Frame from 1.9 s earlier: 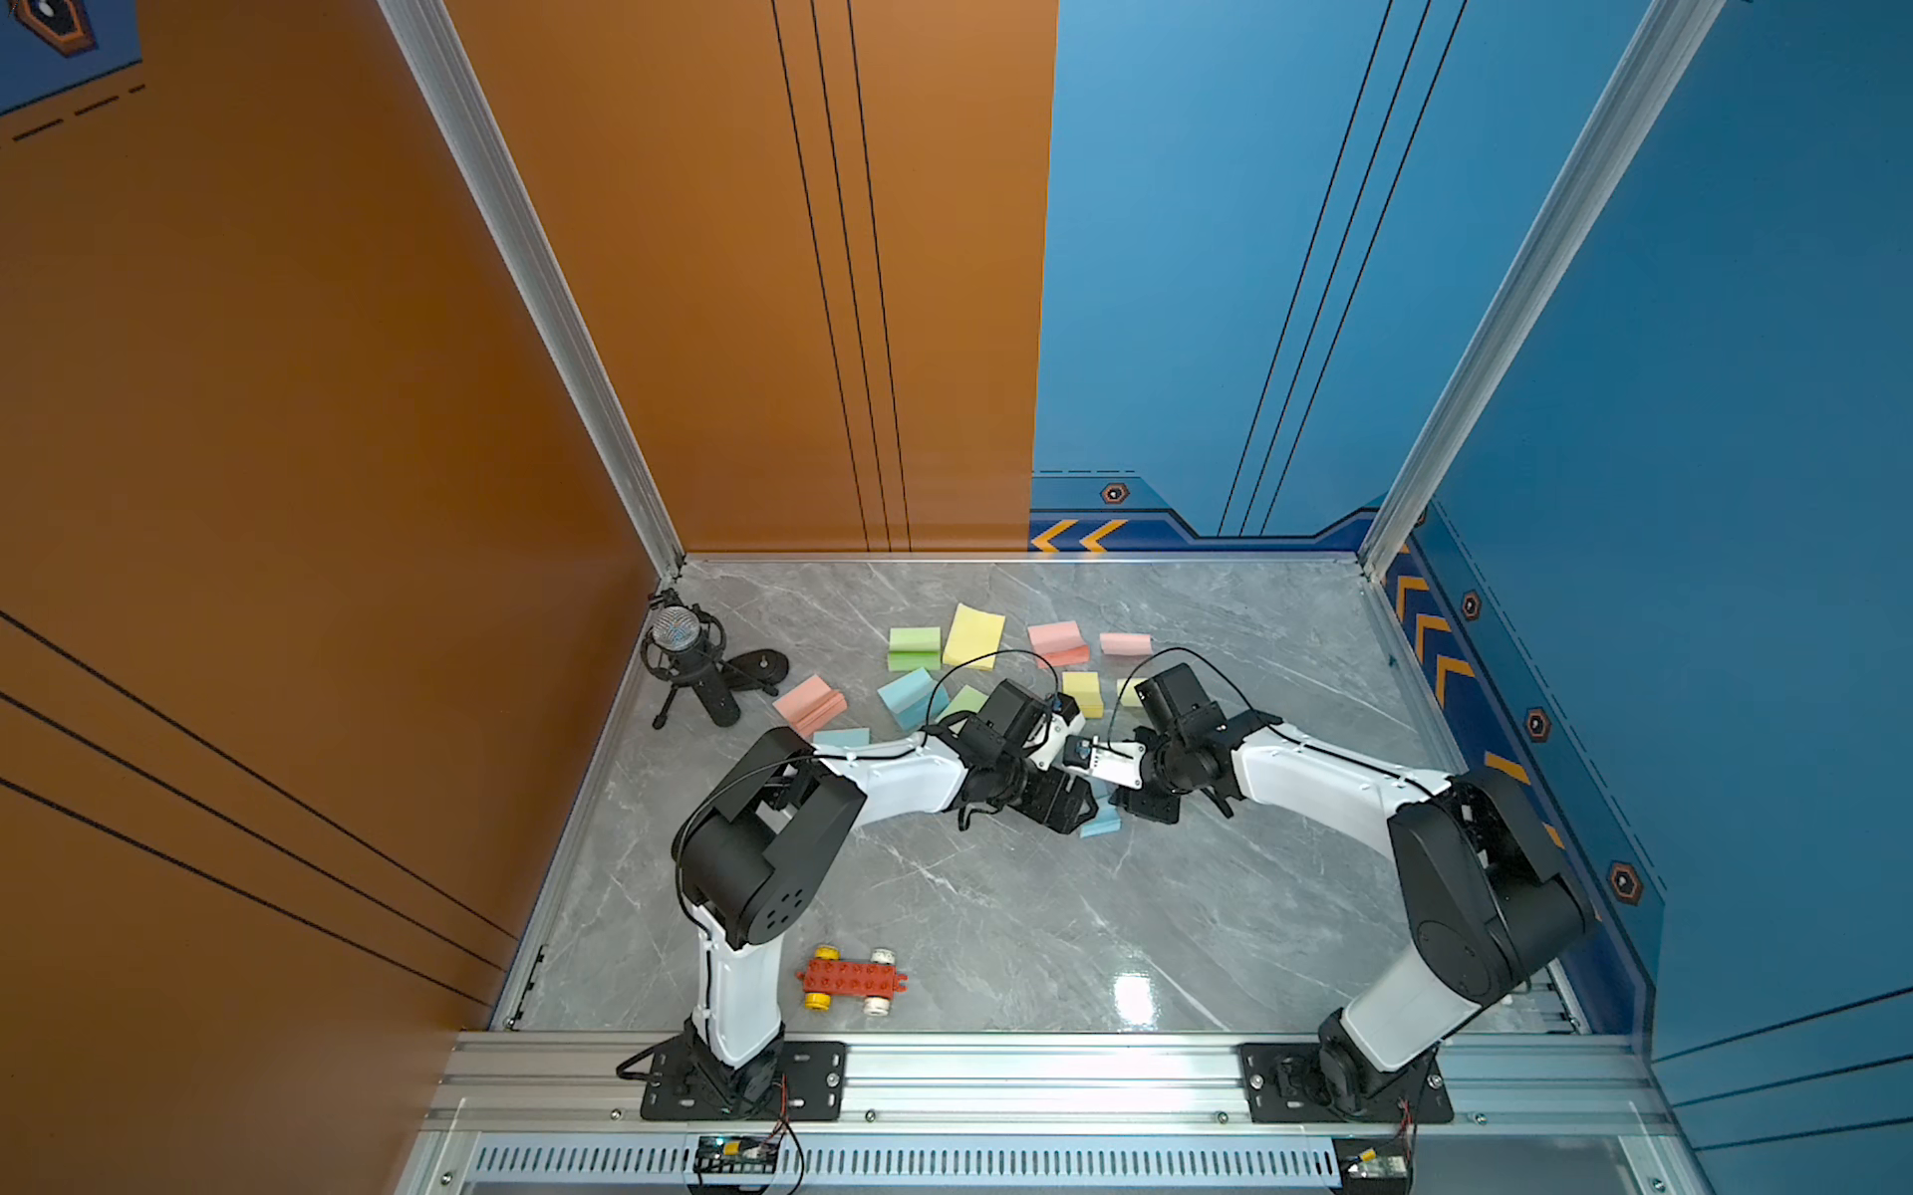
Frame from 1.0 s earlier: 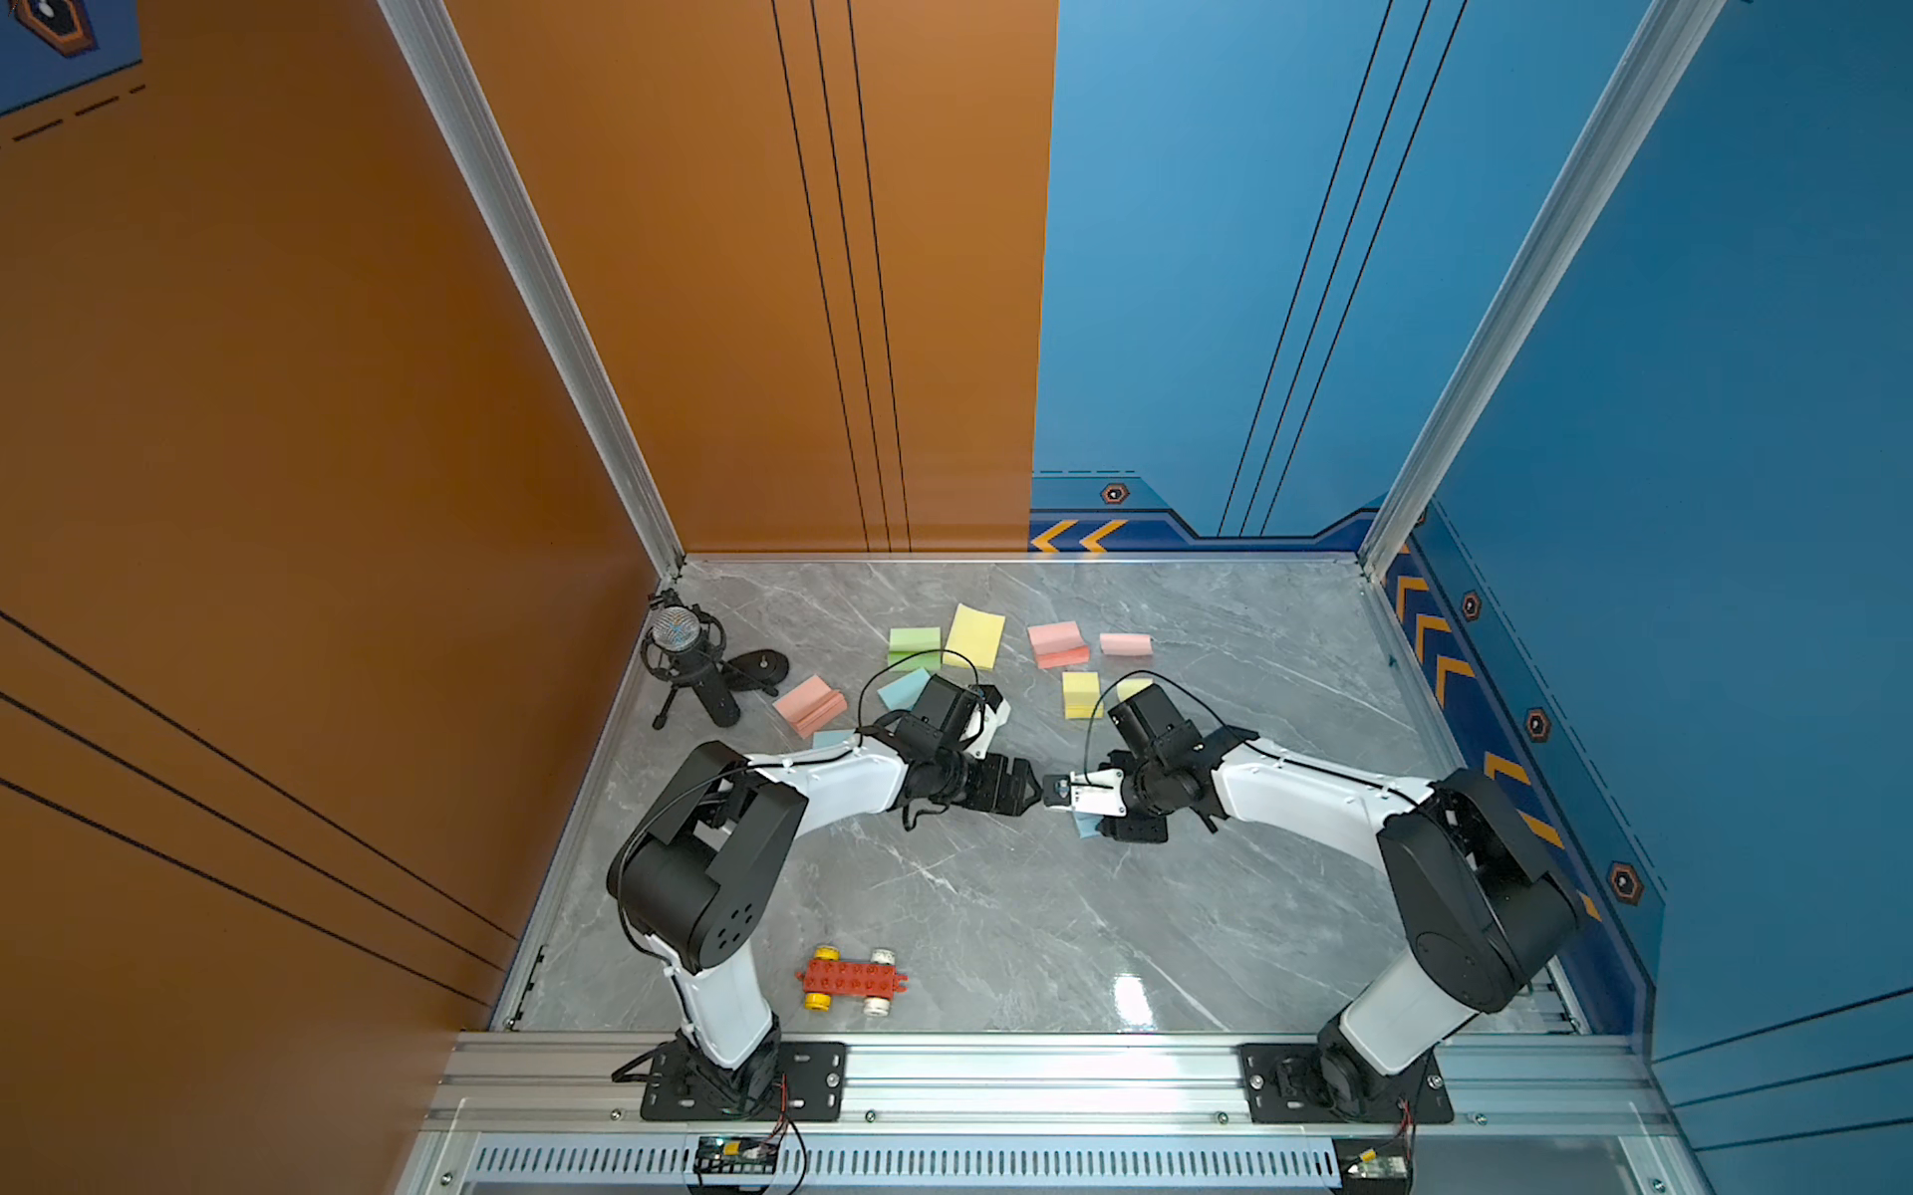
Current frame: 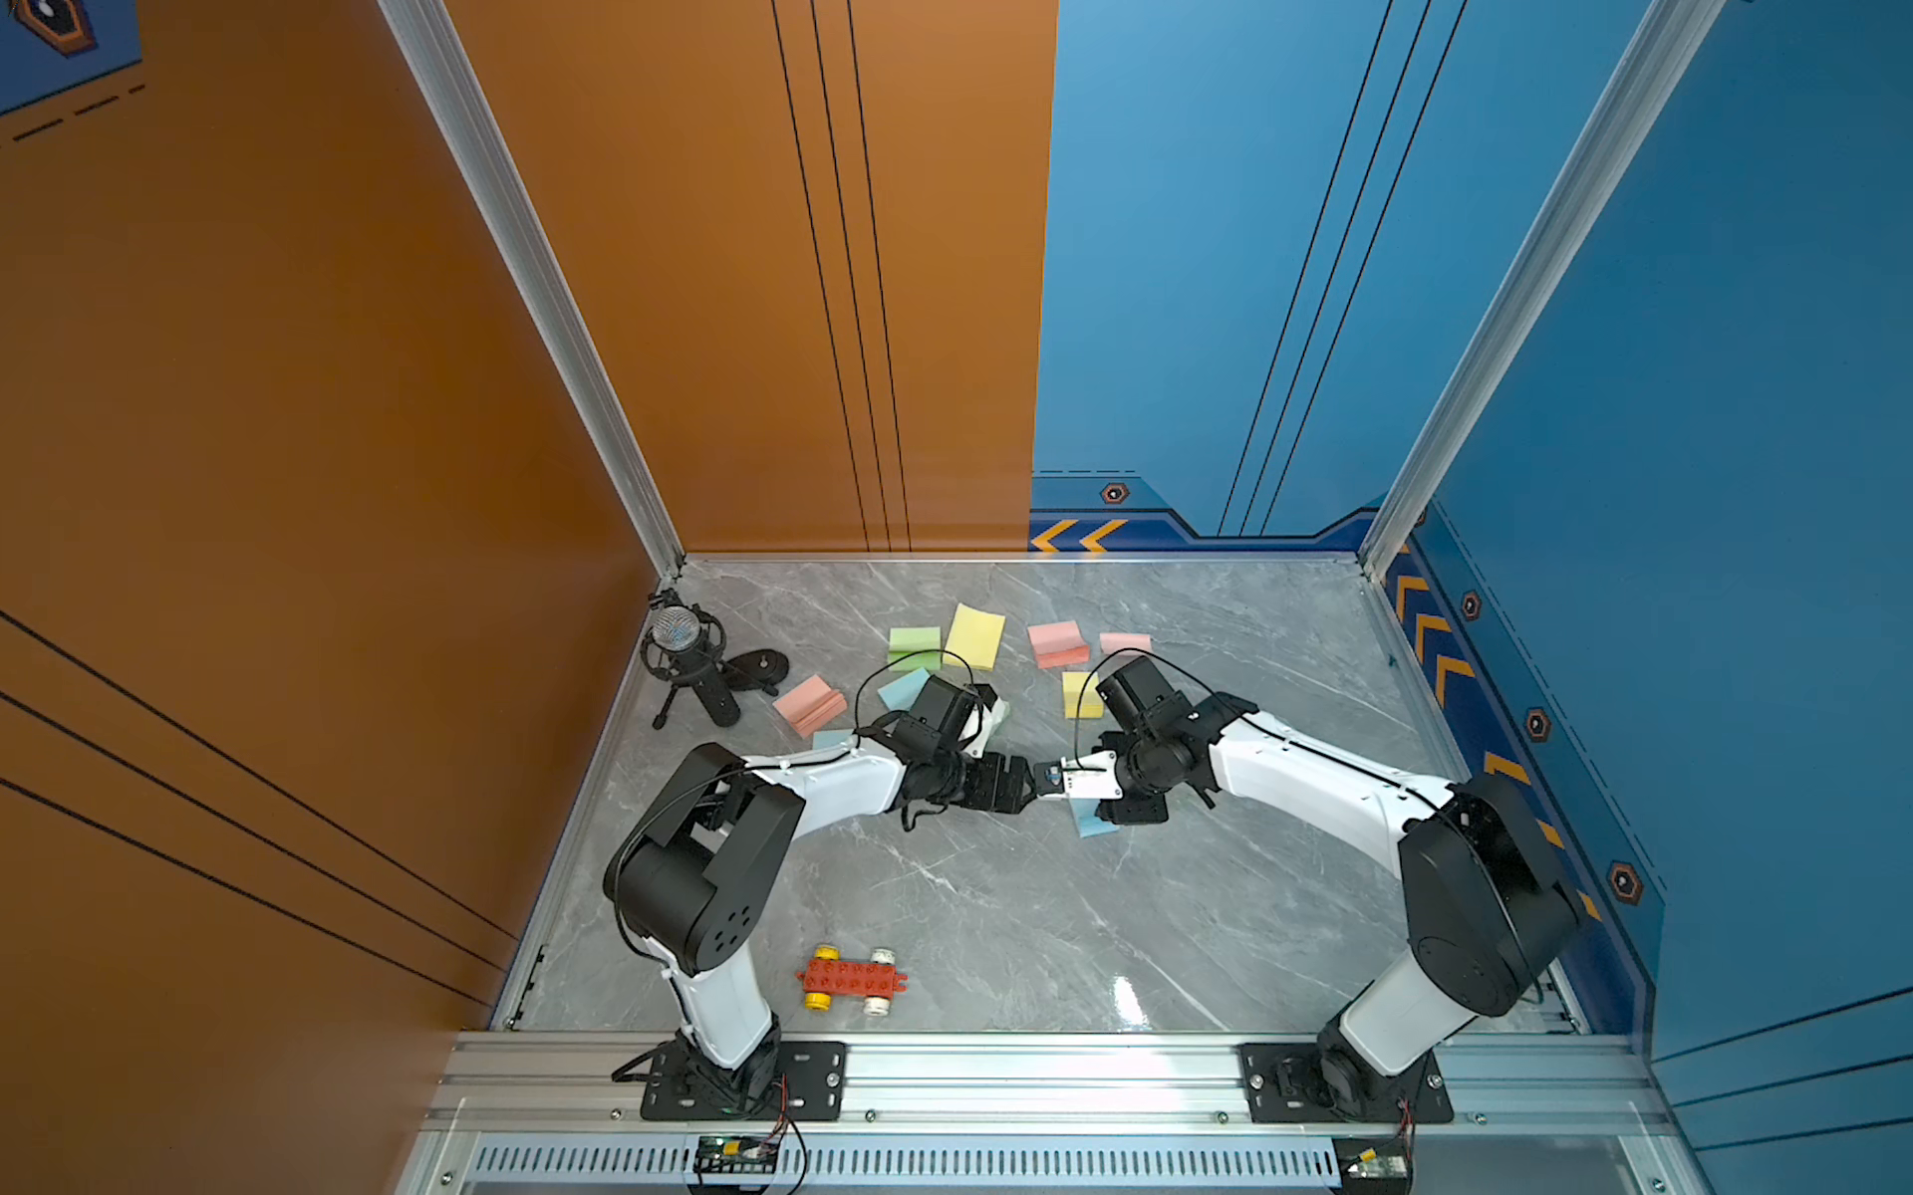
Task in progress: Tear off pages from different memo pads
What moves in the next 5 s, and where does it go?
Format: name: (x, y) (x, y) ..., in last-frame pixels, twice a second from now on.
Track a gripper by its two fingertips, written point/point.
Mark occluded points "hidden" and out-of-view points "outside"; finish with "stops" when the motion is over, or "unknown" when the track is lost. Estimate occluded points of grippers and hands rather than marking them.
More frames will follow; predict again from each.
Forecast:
blue memo pad: (1097, 813) (1097, 813) (1097, 811) (1098, 808) (1100, 805) (1082, 784) (1067, 786) (1064, 789) (1004, 780) stops
blue memo page: (1097, 813) (1097, 813) (1097, 811) (1098, 807) (1100, 802) (1084, 782) (1073, 780) (1103, 759) hidden hidden hidden
robot's left gripper: (982, 788)/(1036, 793) (982, 788)/(1036, 793) (982, 788)/(1036, 793) (982, 788)/(1036, 793) (982, 787)/(1035, 793) (1029, 799)/(1082, 825) (1063, 812)/(1086, 831) (1066, 817)/(1070, 820) (1009, 813)/(1013, 814) stops
robot's right gripper: (1099, 813)/(1095, 781) (1097, 819)/(1092, 789) (1100, 812)/(1095, 784) (1096, 814)/(1092, 788) (1094, 800)/(1093, 799) (1099, 776)/(1099, 775) (1100, 783)/(1100, 782) (1123, 755)/(1123, 754) (1148, 719)/(1148, 719) stops

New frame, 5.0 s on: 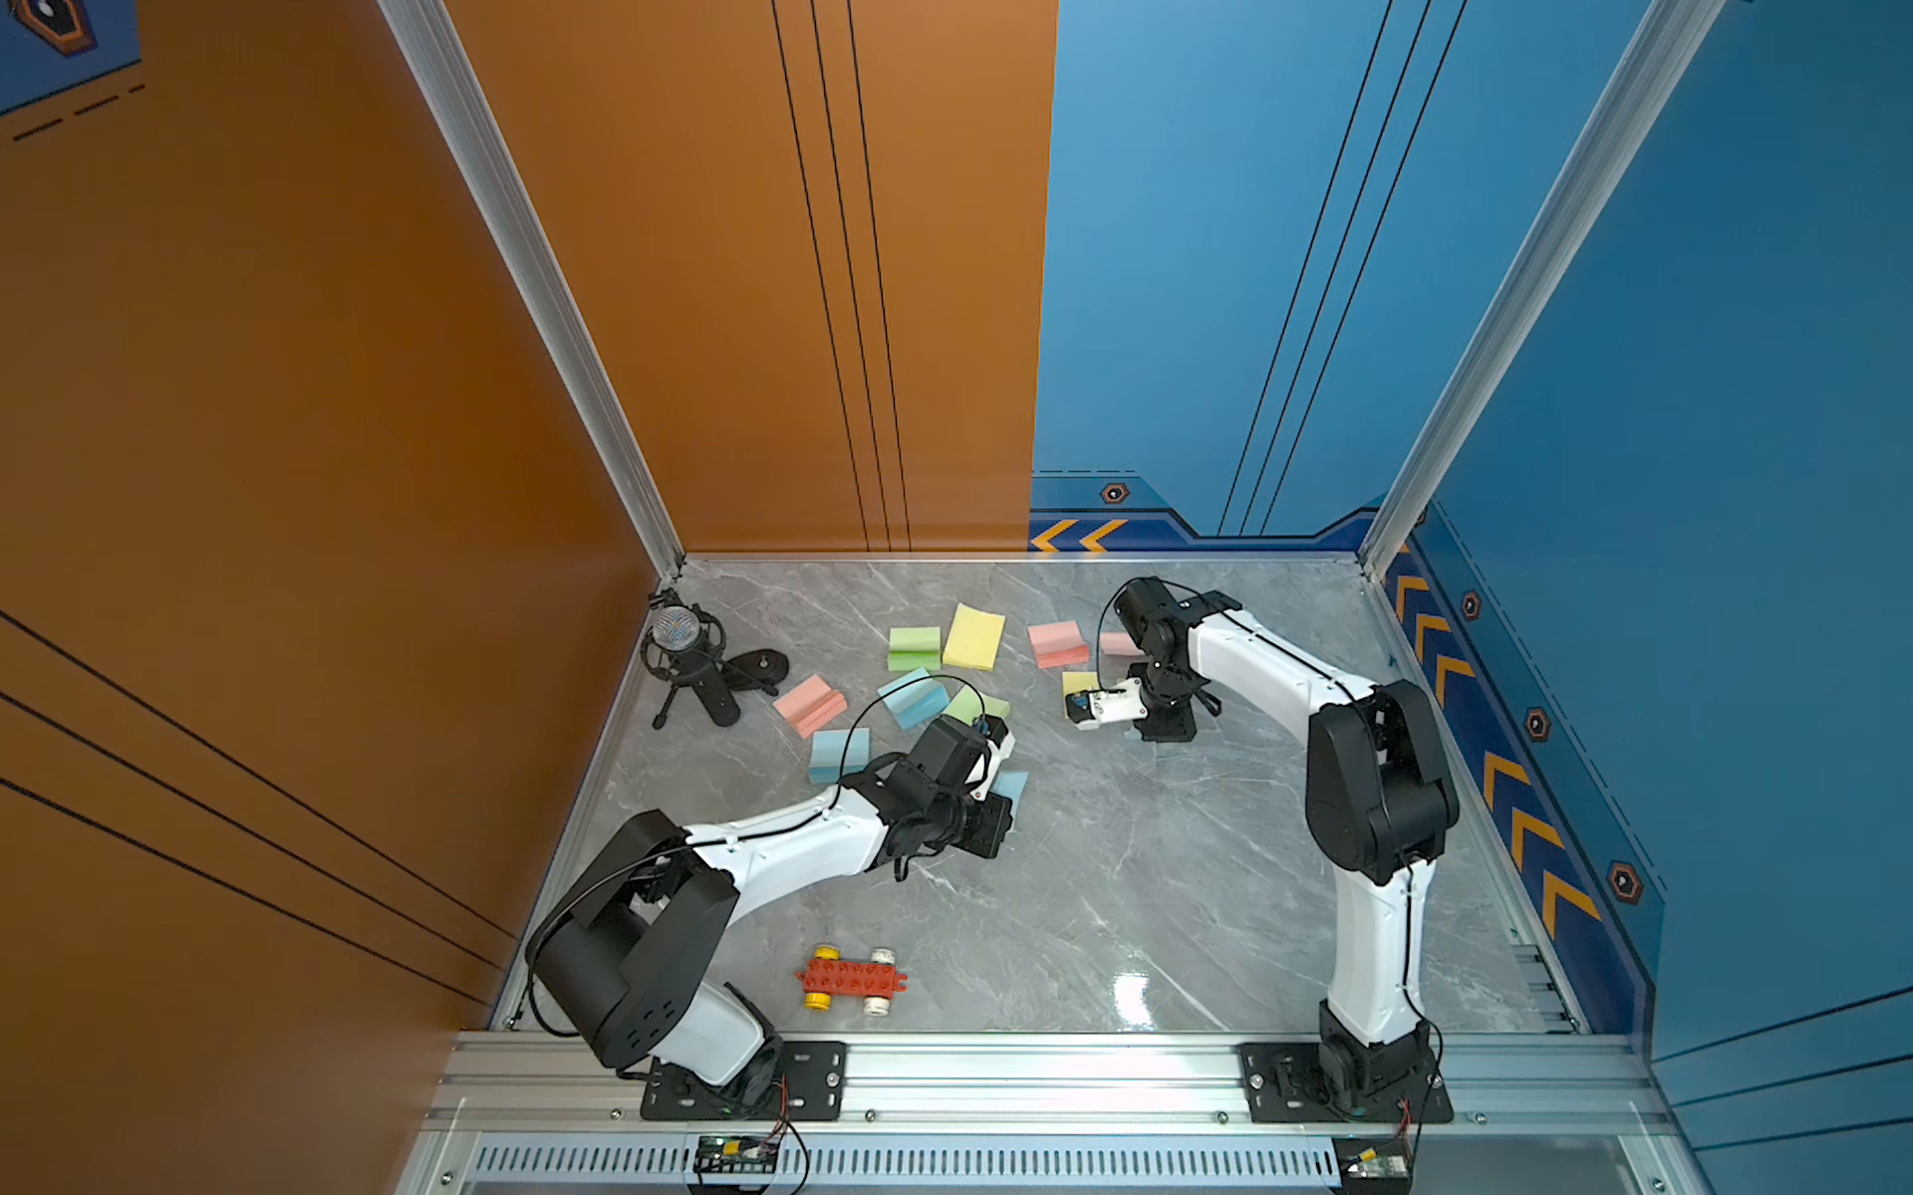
blue memo pad: (1004, 789) (1004, 789) (1017, 782) (1029, 775) (1031, 776) (1041, 773) (1055, 765) (1071, 757) hidden hidden hidden
robot's left gripper: (1005, 822)/(1009, 824) (1004, 823)/(1009, 825) (1007, 825)/(1011, 826) (1036, 804)/(1041, 804) (1038, 808)/(1043, 809) (1048, 808)/(1053, 809) (1063, 801)/(1067, 802) (1090, 785)/(1094, 785) (1090, 777)/(1105, 775) (1068, 761)/(1107, 761) (1060, 763)/(1109, 767)
robot's right gripper: (1148, 733)/(1148, 732) (1143, 748)/(1142, 743) (1152, 791)/(1147, 769) (1149, 723)/(1150, 723) (1137, 743)/(1138, 742) (1139, 731)/(1139, 730) (1136, 736)/(1142, 721) (1143, 703)/(1154, 687) (1143, 700)/(1160, 678) (1159, 743)/(1180, 716) (1161, 777)/(1227, 711)

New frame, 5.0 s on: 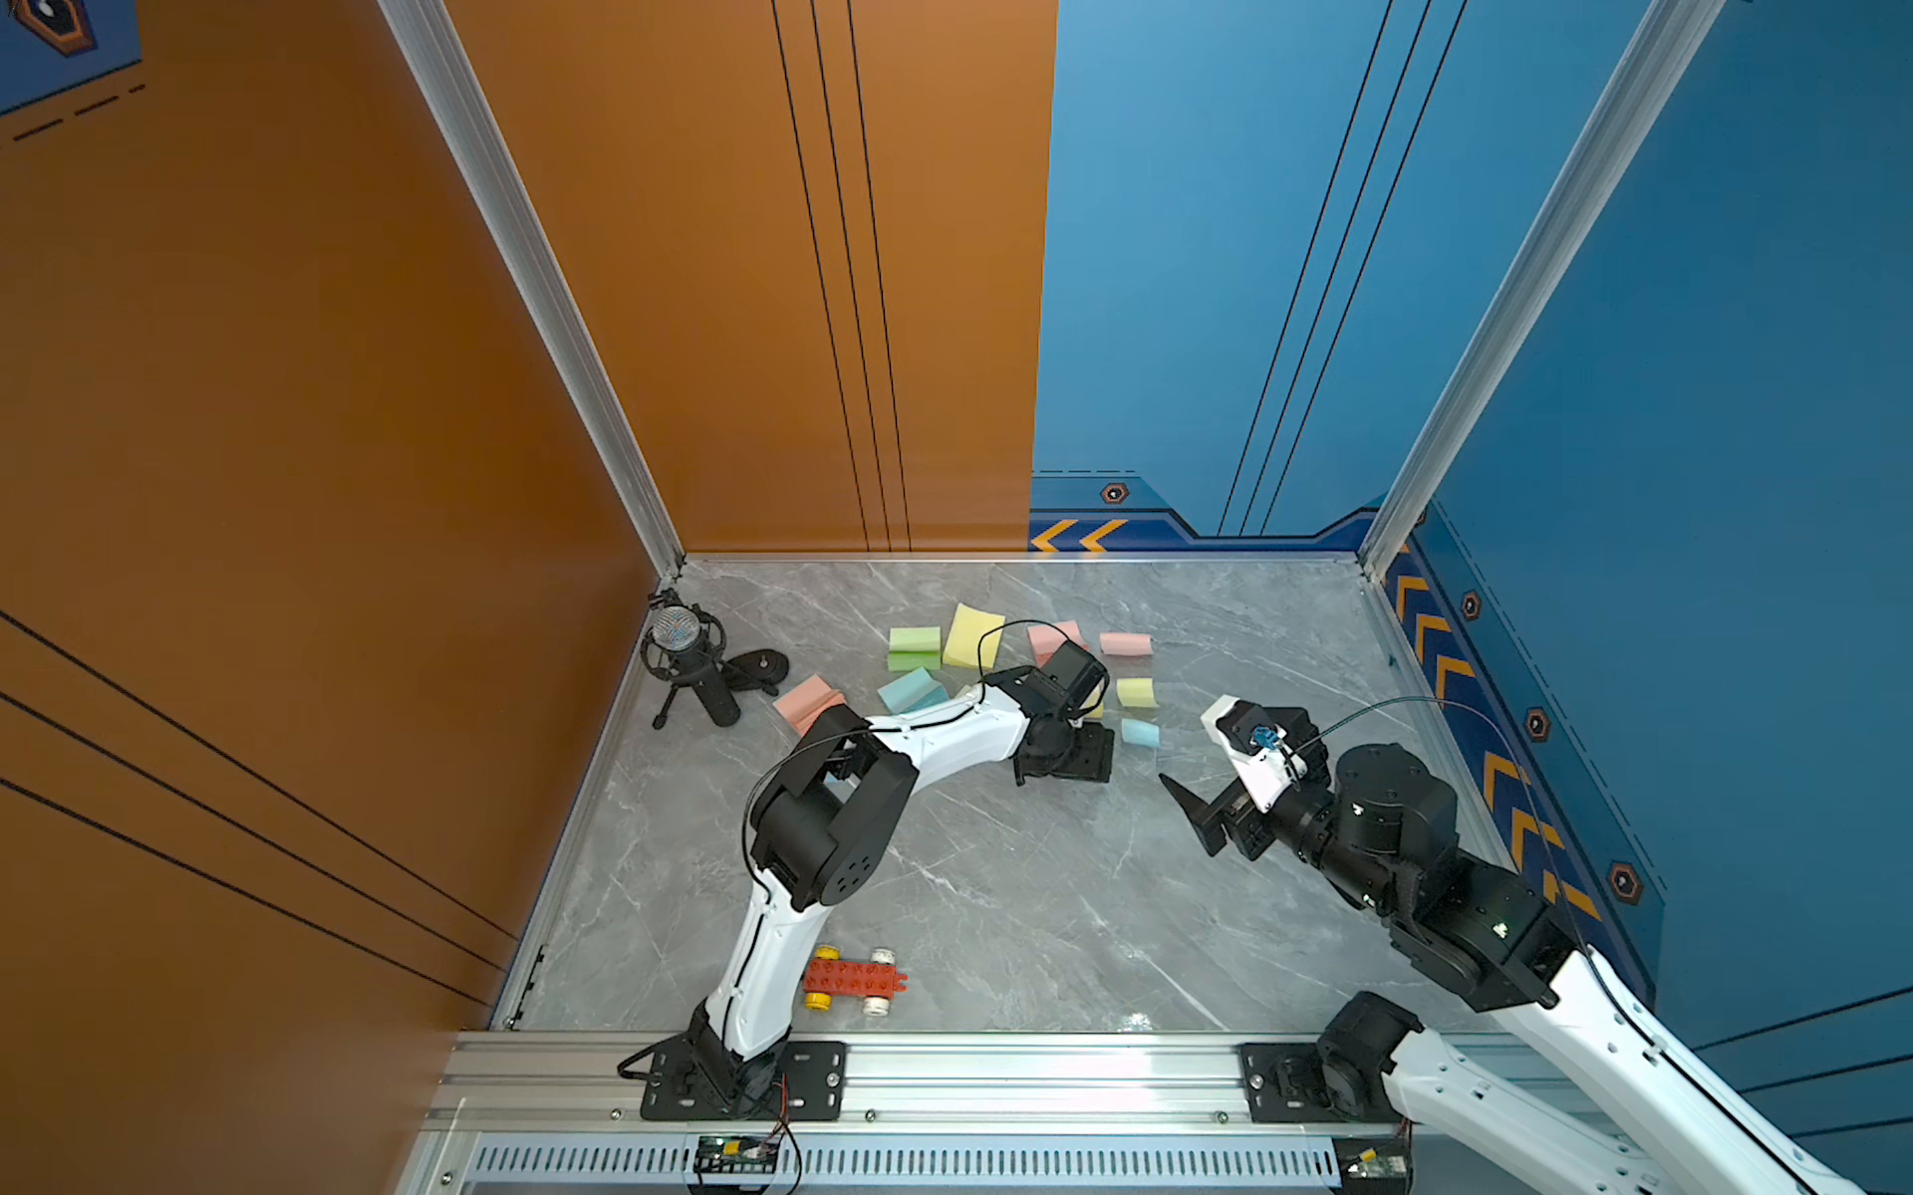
green memo pad: hidden hidden (971, 714) (971, 717) (975, 732) (995, 780) (991, 834) (989, 834) hidden hidden hidden
robot's left gripper: (1063, 765)/(1111, 769) (1047, 752)/(1097, 756) (964, 624)/(1028, 630) (986, 651)/(1037, 661) (971, 686)/(1020, 697) (986, 746)/(1029, 761) (981, 791)/(1037, 824) (937, 838)/(1009, 848) stops
robot's right gripper: (1163, 775)/(1231, 710) (1238, 734)/(1329, 714) (1231, 755)/(1317, 738) (1206, 765)/(1288, 749) (1194, 769)/(1273, 755) (1169, 794)/(1248, 774) (1144, 816)/(1222, 789) (1126, 827)/(1202, 796) (1122, 832)/(1198, 799) (1121, 834)/(1196, 800) (1109, 841)/(1183, 804)

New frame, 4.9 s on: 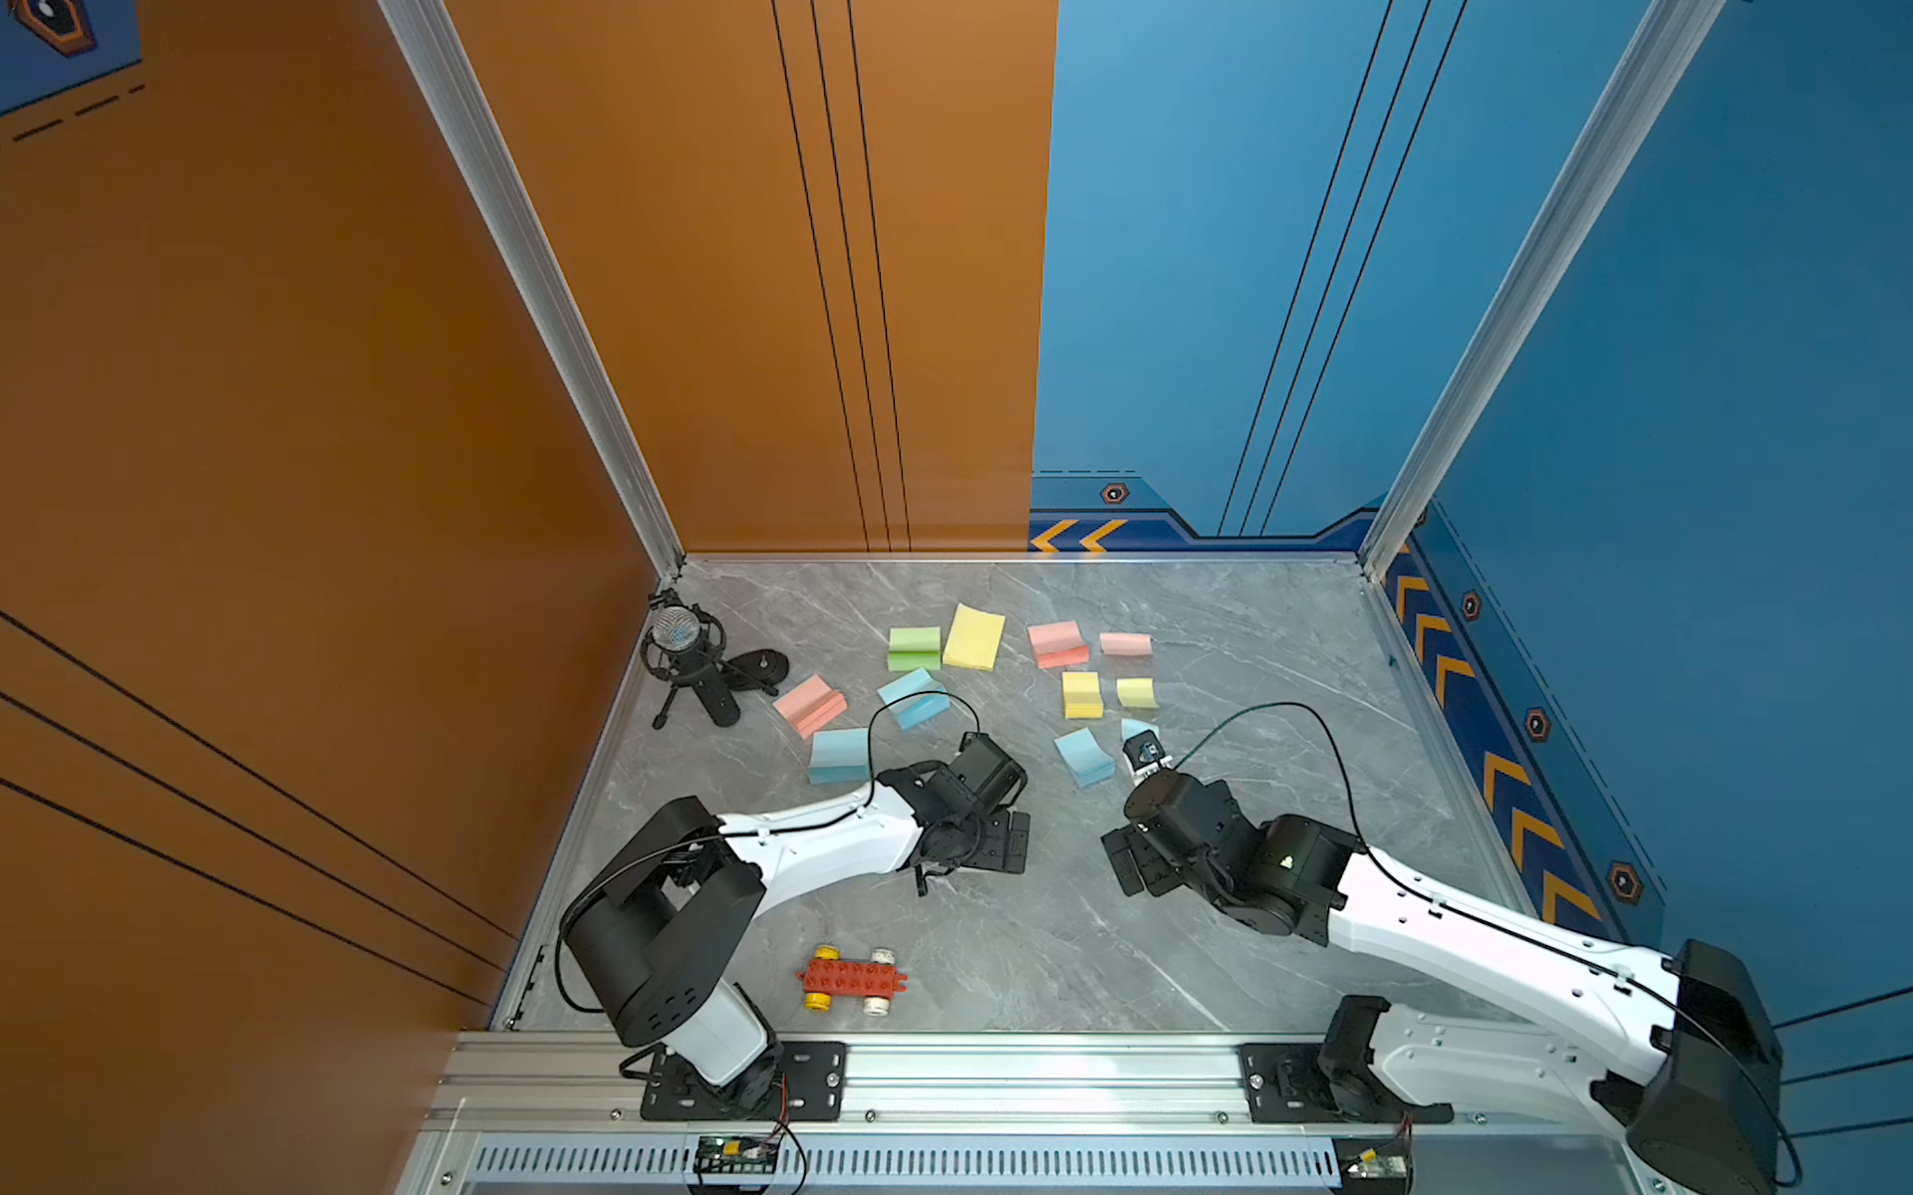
robot's right gripper: (1113, 839)/(1187, 802) (1107, 845)/(1179, 805) (1108, 845)/(1179, 805) (1106, 848)/(1177, 806) (1098, 850)/(1168, 807) (1088, 852)/(1156, 806) (1087, 852)/(1154, 805) (1082, 856)/(1148, 807) stops

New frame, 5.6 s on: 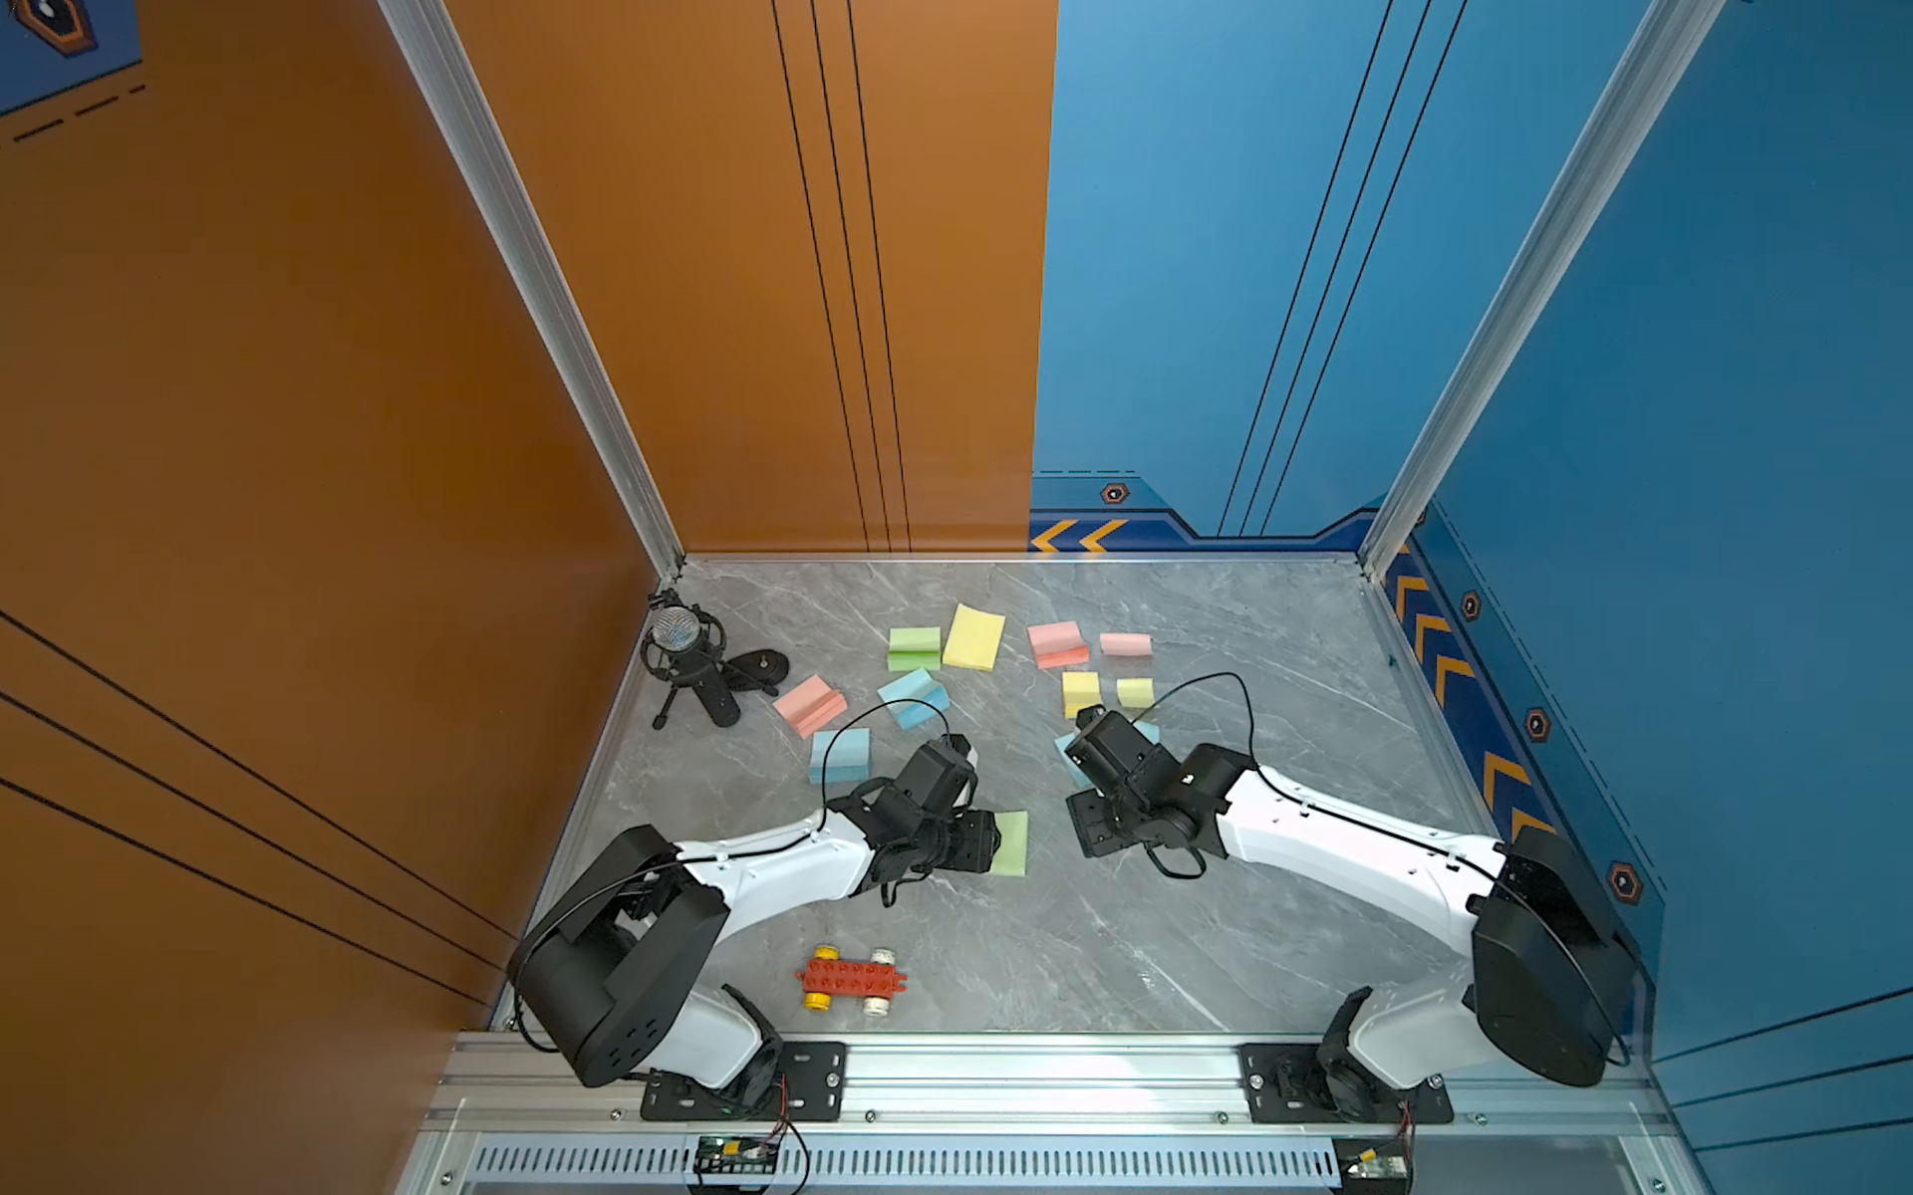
robot's left gripper: (963, 838)/(1000, 841) (930, 826)/(970, 829) (919, 830)/(960, 834) stops
robot's right gripper: (1077, 823)/(1123, 807) (1021, 831)/(1043, 830) (1006, 838)/(1026, 839) (1004, 836)/(1024, 837) (1002, 838)/(1024, 839) (1005, 834)/(1028, 835) (1000, 838)/(1023, 838) (994, 835)/(1018, 835) stops

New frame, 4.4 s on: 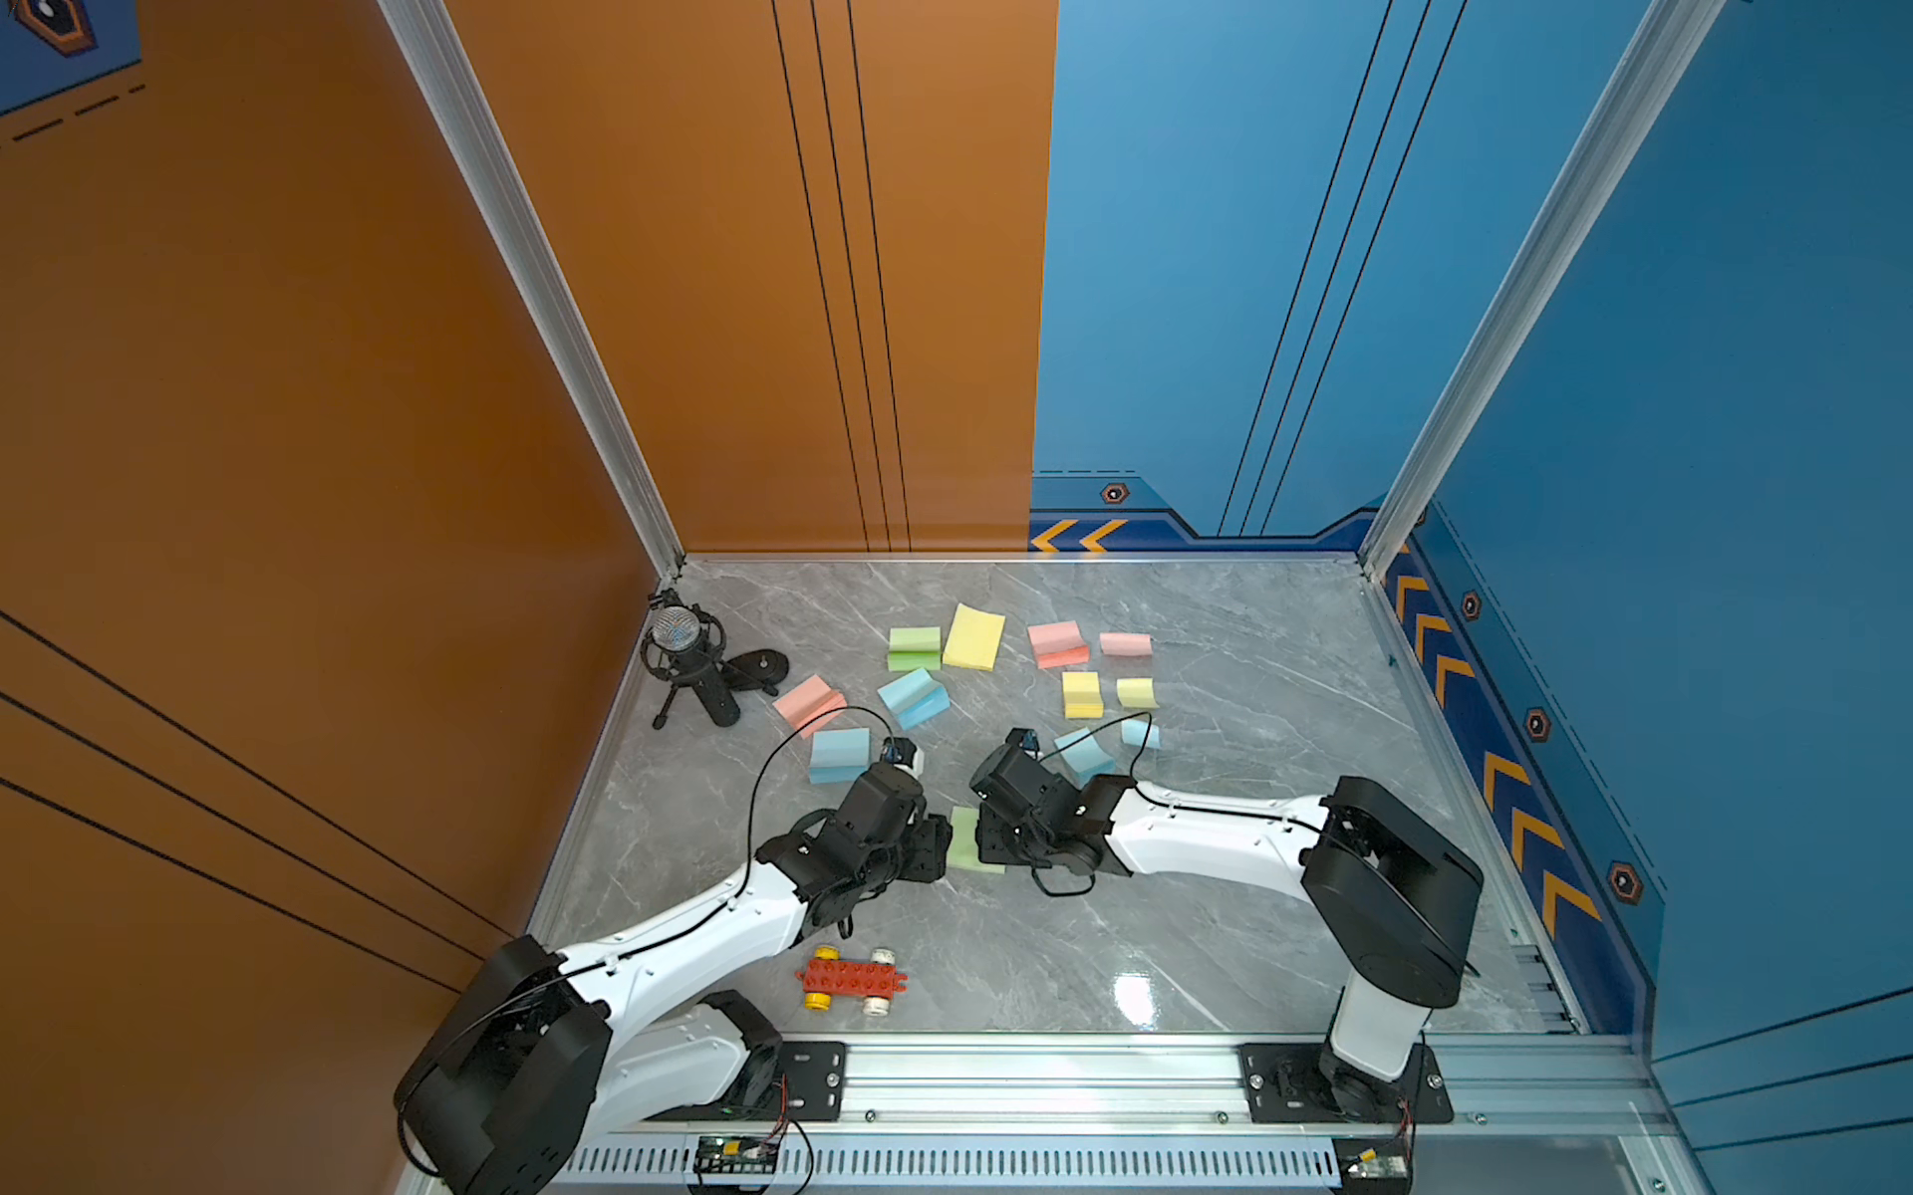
green memo pad: (977, 839) (974, 839) (974, 839) (974, 839) (974, 839) (974, 839) (971, 836) (965, 804) (1005, 813) (1033, 866) hidden
robot's left gripper: (910, 829)/(951, 833) (908, 827)/(949, 831) (906, 829)/(947, 832) (894, 827)/(931, 828) (892, 828)/(930, 828) (892, 828)/(930, 828) (892, 828)/(930, 828) (891, 825)/(932, 826) (880, 822)/(928, 821) (903, 837)/(954, 830) (946, 841)/(993, 849)
robot's right gripper: (978, 835)/(1006, 836) (981, 835)/(1013, 835) (978, 833)/(1010, 833) (979, 836)/(1009, 836) (975, 833)/(1004, 834) (961, 825)/(990, 827) (959, 833)/(987, 835) (972, 826)/(973, 826) (1012, 801)/(1013, 800) (1050, 859)/(1049, 858) (1049, 803)/(1049, 802)

